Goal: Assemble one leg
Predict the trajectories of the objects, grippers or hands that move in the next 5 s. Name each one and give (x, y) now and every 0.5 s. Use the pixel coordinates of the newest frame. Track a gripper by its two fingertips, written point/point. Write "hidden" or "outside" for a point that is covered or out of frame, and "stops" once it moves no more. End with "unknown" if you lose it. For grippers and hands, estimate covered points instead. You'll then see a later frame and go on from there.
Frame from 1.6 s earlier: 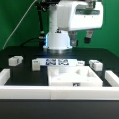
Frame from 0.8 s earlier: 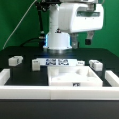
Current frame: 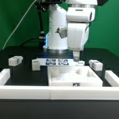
white square tabletop: (73, 77) (73, 77) (73, 77) (73, 77) (73, 77) (72, 77) (72, 77) (72, 76) (74, 77) (83, 79) (88, 80)
gripper: (77, 61)/(80, 56) (76, 65)/(74, 60) (76, 65)/(74, 61) (69, 69)/(68, 64) (61, 76)/(58, 70) (57, 74)/(55, 71) (57, 74)/(55, 71) (57, 74)/(55, 71) (57, 74)/(56, 71) (66, 77)/(64, 73) (71, 78)/(69, 74)

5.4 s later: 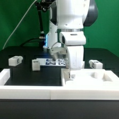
gripper: (72, 79)/(68, 74) (71, 79)/(68, 73) (76, 70)/(74, 66) (78, 64)/(78, 60) (76, 63)/(86, 61) (85, 63)/(100, 61) (86, 63)/(103, 61) (93, 62)/(109, 61) (91, 62)/(107, 61) (89, 67)/(103, 64) (90, 69)/(104, 66)

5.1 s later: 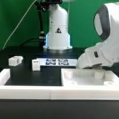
white table leg with marker tags: (96, 65) (95, 65) (95, 57) (94, 45) (97, 46) (101, 48) (100, 50) (101, 53) (104, 58) (106, 63) (112, 65)
gripper: (91, 68)/(104, 66) (94, 68)/(101, 67) (93, 58)/(99, 57) (92, 44)/(99, 43) (94, 51)/(102, 50) (99, 46)/(107, 45) (97, 44)/(106, 43) (96, 44)/(104, 44) (100, 50)/(109, 49) (104, 56)/(113, 55) (110, 57)/outside

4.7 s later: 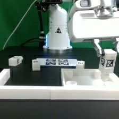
white table leg with marker tags: (108, 64) (114, 66) (113, 69) (111, 71) (111, 73) stops
gripper: (104, 56)/(114, 55) (111, 58)/outside (108, 60)/(118, 59) (108, 65)/(117, 64) (106, 66)/(118, 65) (102, 66)/outside (102, 66)/outside (103, 66)/outside (103, 65)/outside (103, 67)/outside (106, 67)/outside

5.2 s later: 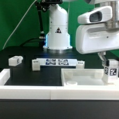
gripper: (109, 66)/(118, 65) (108, 66)/(118, 65) (106, 66)/(116, 66) (105, 66)/(113, 67) (103, 65)/(117, 67) (104, 65)/outside (103, 69)/outside (100, 70)/outside (105, 69)/(114, 68) (104, 70)/(115, 69) (105, 69)/(114, 70)

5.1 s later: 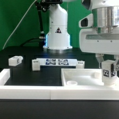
gripper: (105, 69)/(114, 71) (107, 69)/(112, 71) (107, 67)/(116, 71) (103, 68)/outside (104, 68)/outside (101, 69)/outside (107, 69)/(117, 69) (106, 68)/(117, 69) (108, 69)/(116, 70) (109, 68)/(114, 71) (110, 68)/(113, 71)

